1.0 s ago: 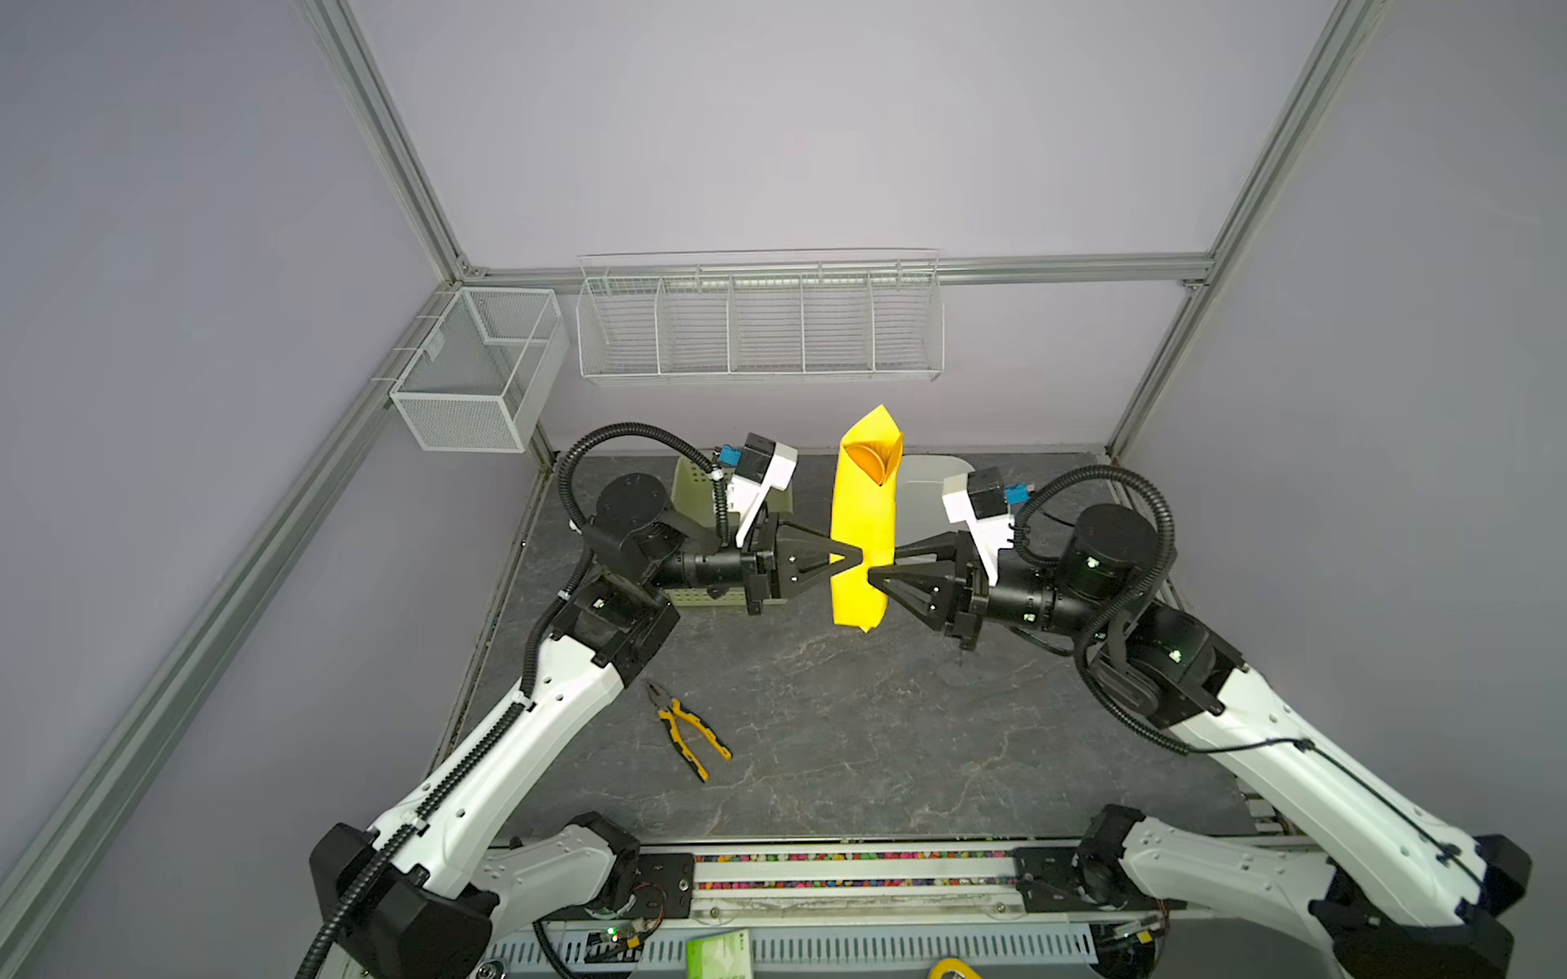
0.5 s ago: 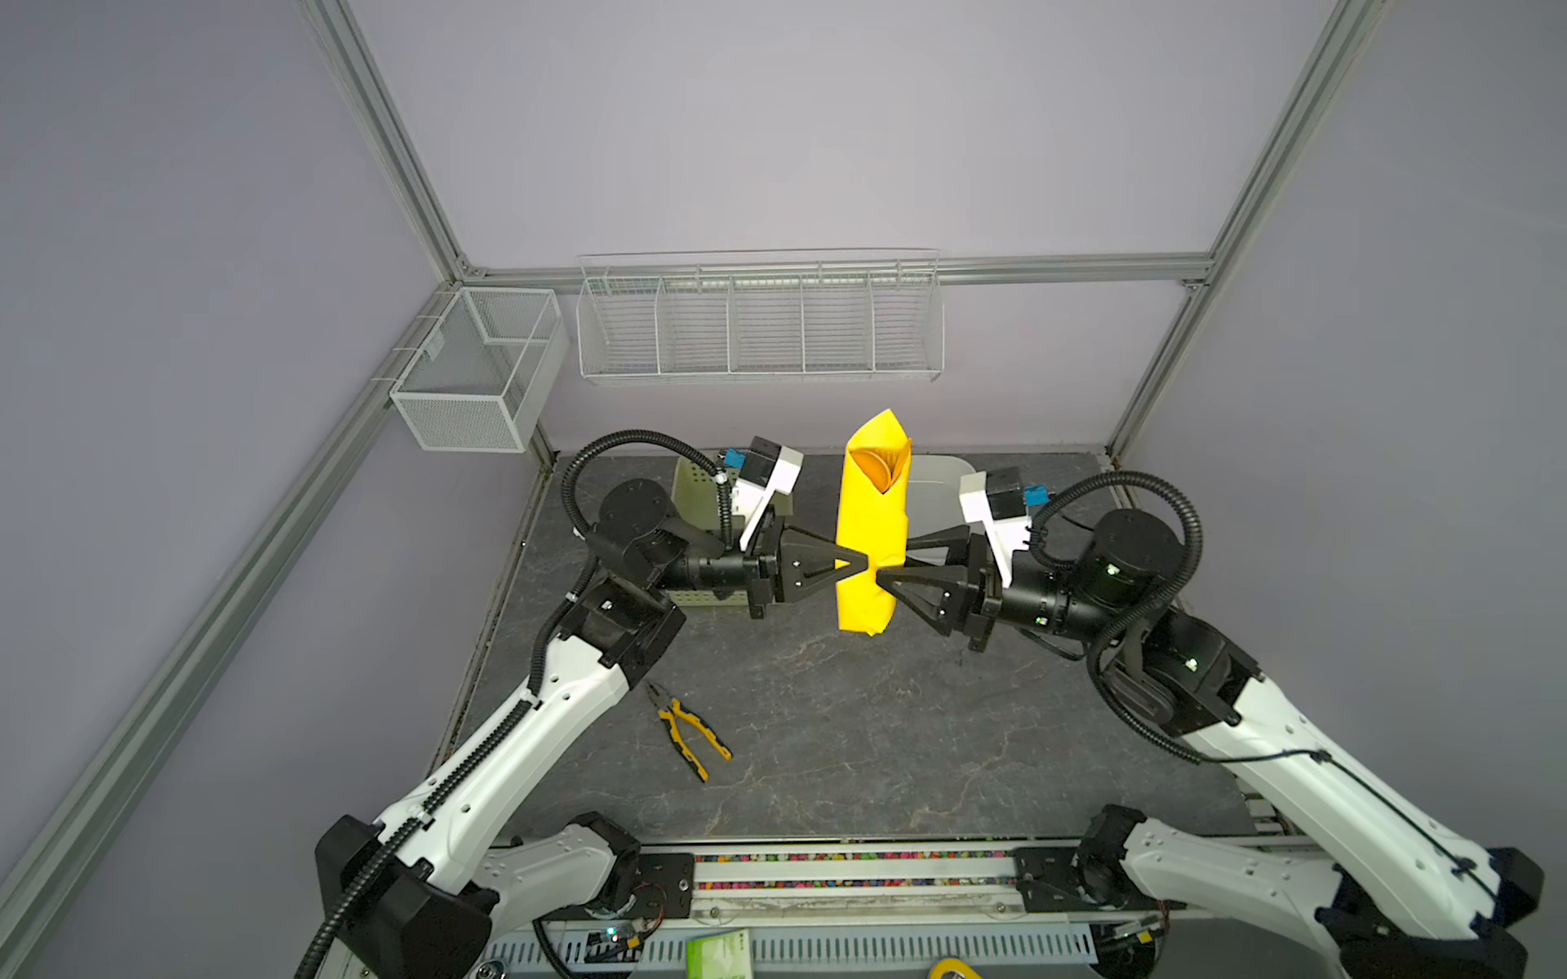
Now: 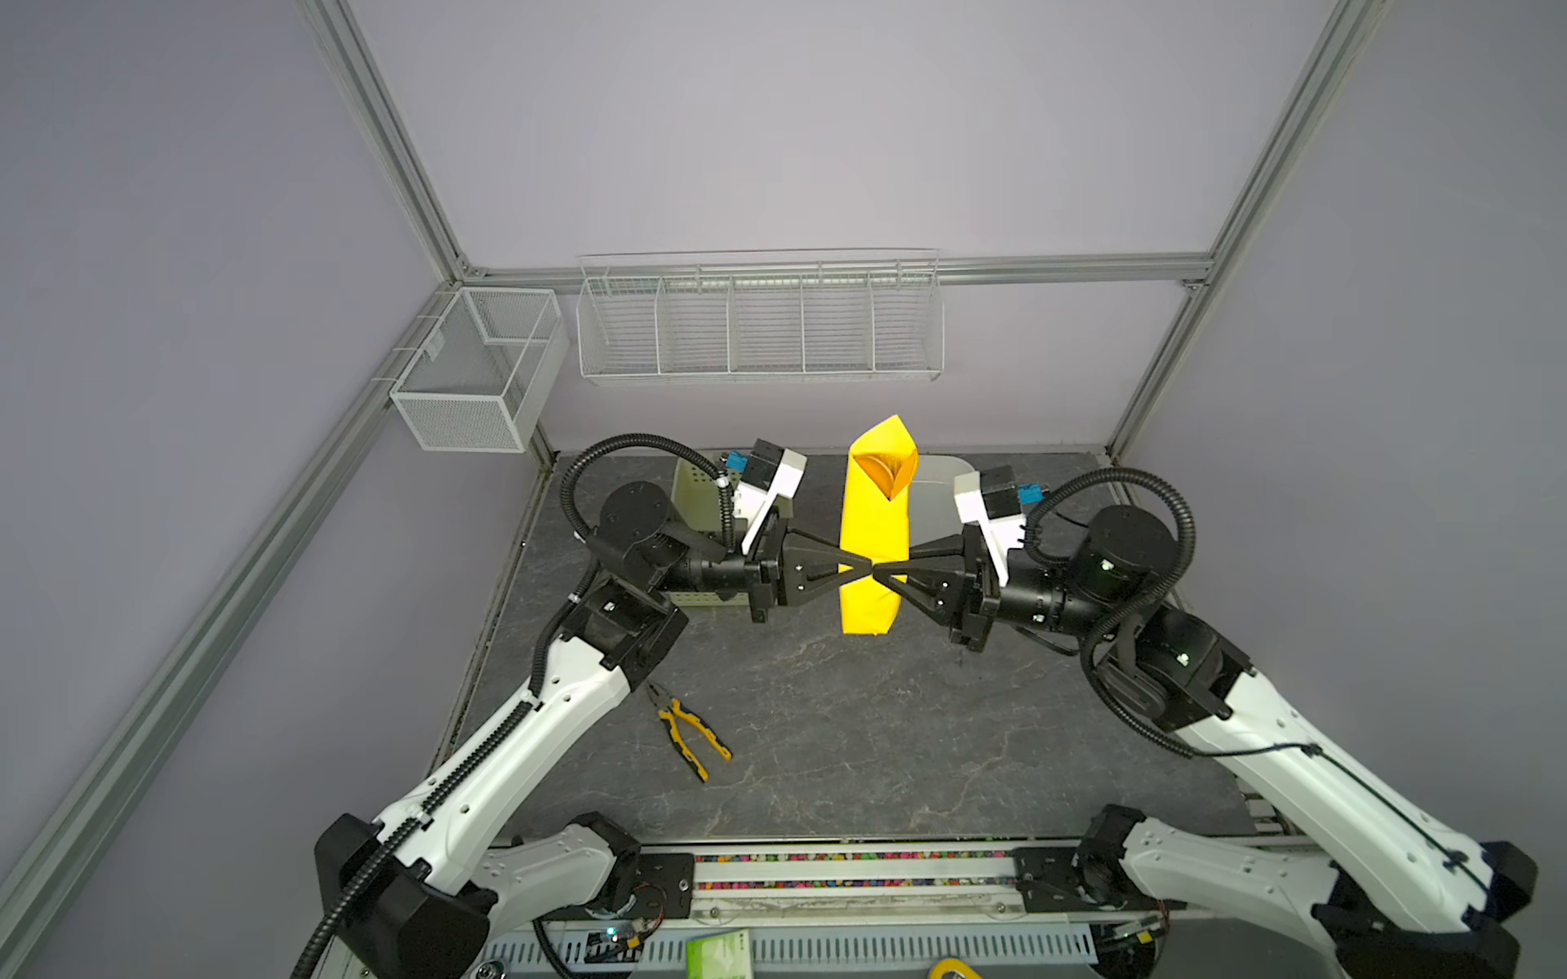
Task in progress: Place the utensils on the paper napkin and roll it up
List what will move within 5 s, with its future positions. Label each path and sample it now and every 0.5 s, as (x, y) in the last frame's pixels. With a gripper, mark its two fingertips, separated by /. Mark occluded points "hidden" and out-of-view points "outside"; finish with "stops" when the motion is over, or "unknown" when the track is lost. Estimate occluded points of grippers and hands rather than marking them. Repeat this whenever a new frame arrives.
rolled yellow paper napkin: (874, 526) (877, 533) (879, 539) (881, 544) (880, 547) (860, 534) (796, 505) (756, 500) (748, 513) (750, 520) (761, 530)
robot's left gripper: (867, 562)/(867, 564) (872, 539)/(872, 570) (891, 555)/(889, 582) (888, 567)/(887, 576) (886, 567)/(886, 572) (862, 550)/(863, 552) (792, 512)/(794, 512) (756, 497)/(758, 496) (752, 517)/(754, 516) (755, 526)/(756, 525) (767, 529)/(768, 528)
robot's right gripper: (872, 570)/(873, 565) (878, 577)/(879, 572) (877, 582)/(878, 576) (881, 586)/(881, 580) (881, 591)/(883, 579) (899, 595)/(905, 573) (932, 576)/(945, 562) (937, 591)/(953, 579) stops

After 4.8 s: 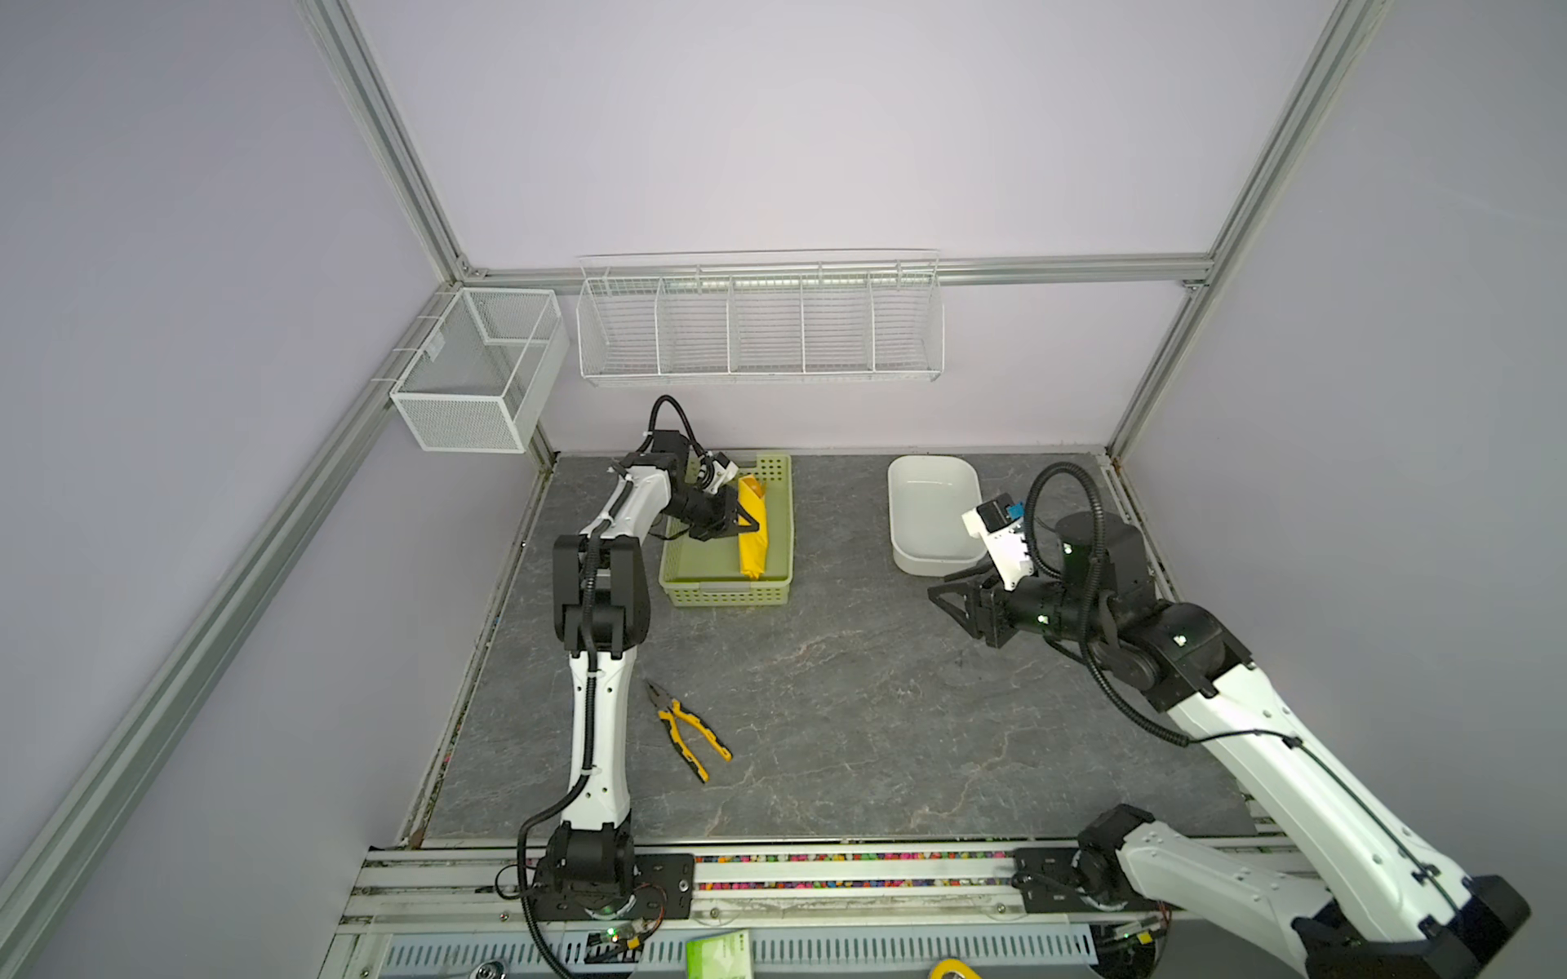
robot's left gripper: (758, 528)/(760, 527) (774, 538)/(776, 537) (771, 542)/(776, 540) (759, 540)/(773, 534) (741, 532)/(769, 523) (728, 529)/(769, 516) (702, 533)/(750, 526) (631, 568)/(690, 562) (593, 596)/(653, 586) (596, 594)/(653, 584) (599, 582)/(657, 575)
robot's right gripper: (929, 592)/(945, 581) (930, 588)/(945, 578) (929, 588)/(945, 578) (928, 588)/(944, 578) (932, 586)/(949, 574) (935, 579)/(979, 556) (954, 586)/(1004, 565) (1006, 593)/(1062, 590) (1037, 603)/(1092, 610) (1032, 577)/(1083, 581) (1023, 582)/(1073, 584)

